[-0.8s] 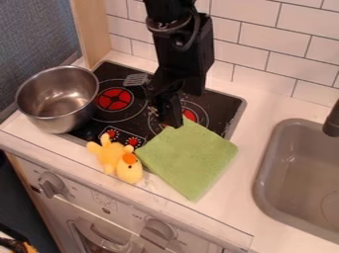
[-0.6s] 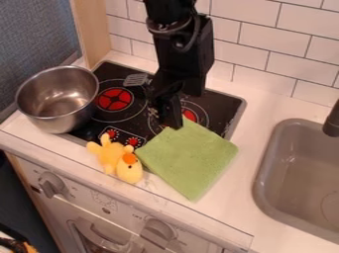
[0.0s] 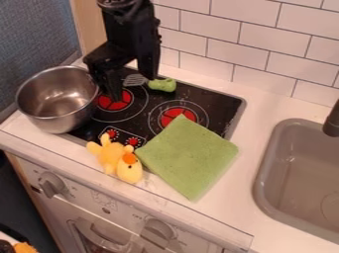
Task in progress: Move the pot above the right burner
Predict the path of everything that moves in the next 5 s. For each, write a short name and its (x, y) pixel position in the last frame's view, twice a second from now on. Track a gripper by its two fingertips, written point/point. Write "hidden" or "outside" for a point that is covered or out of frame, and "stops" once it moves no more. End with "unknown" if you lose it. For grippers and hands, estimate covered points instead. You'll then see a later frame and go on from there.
steel pot: (57, 99) (57, 99) (57, 99) (60, 100) (64, 100) (66, 104) (66, 104) (78, 99) (139, 82) (200, 66) (223, 83)
black robot gripper: (116, 101)/(150, 79) (88, 89)/(128, 75) (85, 94)/(123, 85) (89, 99)/(121, 95) (99, 105)/(119, 105) (102, 104)/(112, 104) (102, 105)/(112, 105) (116, 97)/(126, 95) (176, 82)/(186, 80) (236, 67)/(245, 65) (255, 88)/(265, 86)

